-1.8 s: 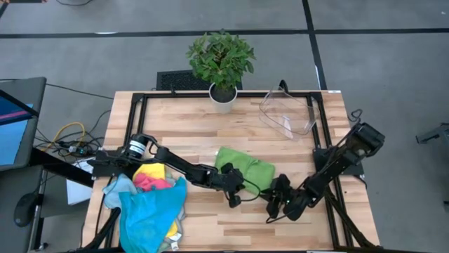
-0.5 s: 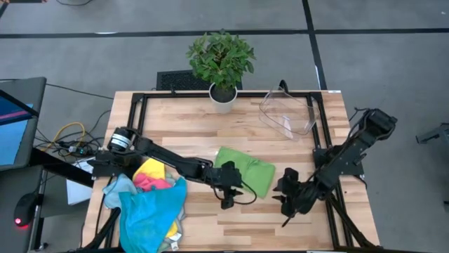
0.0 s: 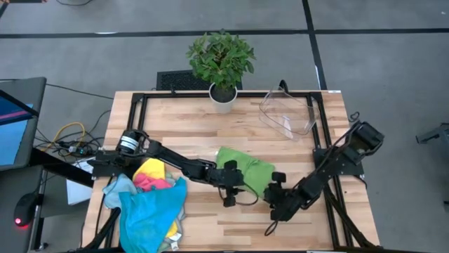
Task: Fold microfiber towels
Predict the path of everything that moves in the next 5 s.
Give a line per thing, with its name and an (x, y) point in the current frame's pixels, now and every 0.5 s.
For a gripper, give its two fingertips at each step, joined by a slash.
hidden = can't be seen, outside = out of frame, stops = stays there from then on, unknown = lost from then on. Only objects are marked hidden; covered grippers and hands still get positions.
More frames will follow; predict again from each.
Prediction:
green microfiber towel: (243, 172) (243, 172) (244, 173) (244, 174) (241, 171) (237, 168) (235, 166) (234, 166) (232, 164) (229, 164) (228, 164)
robot's left gripper: (244, 185)/(244, 191) (244, 186)/(244, 191) (244, 185)/(244, 190) (241, 184)/(241, 188) (229, 178)/(229, 179) (224, 181)/(224, 181) (223, 178)/(223, 178) (213, 168)/(213, 168) (212, 167)/(212, 167) (216, 167)/(216, 167) (216, 168)/(216, 168)
robot's right gripper: (264, 199)/(264, 192) (262, 200)/(262, 193) (264, 197)/(264, 194) (264, 198)/(264, 197) (259, 192)/(259, 191) (244, 180)/(244, 179) (242, 177)/(242, 176) (246, 180)/(245, 179) (236, 173)/(235, 173) (229, 165)/(229, 164) (219, 163)/(219, 162)

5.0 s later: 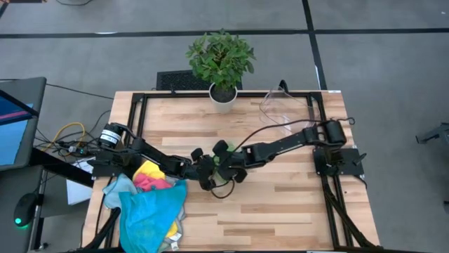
green microfiber towel: (228, 164) (228, 164) (228, 164) (228, 164) (228, 164) (228, 164) (228, 164) (229, 166) (230, 168) (231, 172) (234, 179)
robot's left gripper: (216, 168)/(216, 168) (217, 169)/(217, 169) (216, 171)/(216, 171) (211, 169)/(211, 169) (209, 160)/(209, 160) (208, 152)/(209, 155) (212, 148)/(216, 152) (211, 151)/(214, 154) (210, 154)/(213, 157) (221, 172)/(223, 173) (235, 187)/(235, 187)
robot's right gripper: (219, 163)/(219, 162) (217, 162)/(215, 159) (221, 161)/(218, 151) (230, 167)/(230, 158) (224, 164)/(225, 156) (224, 177)/(225, 170) (226, 176)/(228, 170) (231, 171)/(233, 165) (230, 178)/(232, 173) (247, 188)/(248, 183) (254, 206)/(254, 200)

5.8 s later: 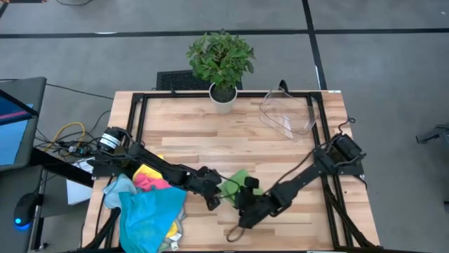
robot's left gripper: (221, 191)/(221, 191) (218, 189)/(218, 189) (221, 189)/(221, 189) (233, 184)/(233, 184) (231, 187)/(231, 187) (232, 186)/(232, 186) (237, 182)/(237, 182) (236, 183)/(236, 183) (237, 175)/(237, 175) (231, 165)/(231, 165) (204, 145)/(201, 149)
robot's right gripper: (233, 206)/(235, 195) (228, 194)/(231, 186) (230, 193)/(233, 186) (238, 209)/(240, 204) (237, 212)/(239, 208) (243, 211)/(245, 207) (245, 201)/(248, 197) (252, 194)/(255, 192) (252, 193)/(255, 191) (255, 191)/(258, 188) (256, 189)/(256, 189)

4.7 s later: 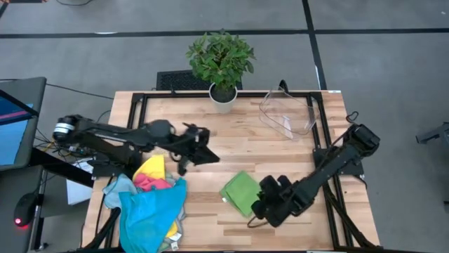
green microfiber towel: (243, 194) (243, 194) (243, 194) (243, 194) (237, 188) (219, 159) (215, 152) stops
robot's left gripper: (220, 159)/(220, 159) (195, 138)/(192, 142) (177, 126)/(173, 129) (167, 122)/(162, 126) (170, 121)/(166, 125) (172, 118)/(168, 121) (189, 134)/(190, 136) (216, 146)/(216, 146) (216, 151)/(216, 151) (199, 134)/(199, 134) (206, 138)/(206, 138)
robot's right gripper: (258, 195)/(260, 192) (257, 185)/(257, 185) (251, 177)/(251, 177) (253, 184)/(253, 184) (248, 182)/(248, 182) (217, 138)/(218, 138) (224, 131)/(224, 130) (255, 152)/(256, 152) (263, 159)/(263, 159) (263, 155)/(263, 154) (263, 154)/(263, 153)

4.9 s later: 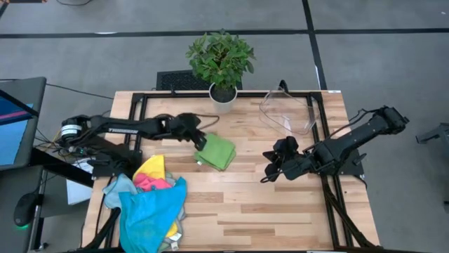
green microfiber towel: (215, 153) (215, 153) (201, 141) (189, 131) stops
robot's left gripper: (205, 134)/(205, 134) (212, 146)/(212, 146) (195, 138)/(195, 138) (179, 120)/(179, 120) (175, 141)/(175, 141) (149, 175)/(151, 181) (126, 180)/(130, 187) (118, 189)/(124, 195) (115, 190)/(122, 196) (118, 193)/(125, 199) (121, 199)/(122, 199)

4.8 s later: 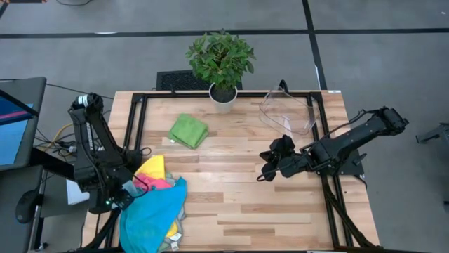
turquoise microfiber towel: (149, 215) (149, 215) (149, 216) (146, 220) (145, 222) (145, 222) (145, 222) (145, 222) (146, 223) (148, 223) (151, 224)
robot's left gripper: (120, 194)/(124, 199) (127, 208)/(127, 208) (125, 208)/(125, 208) (115, 219)/(115, 219) (113, 228)/(113, 228) (111, 232)/(111, 232) (111, 232)/(111, 232) (111, 231)/(111, 231) (117, 231)/(117, 231) (131, 229)/(131, 229) (135, 242)/(135, 242)
robot's right gripper: (260, 155)/(261, 154) (247, 150)/(248, 148) (211, 163)/(212, 156) (187, 179)/(184, 170) (174, 185)/(170, 177) (178, 182)/(173, 174) (176, 183)/(172, 175) (174, 186)/(169, 179) (175, 185)/(171, 178) (174, 186)/(169, 178) (175, 189)/(170, 181)

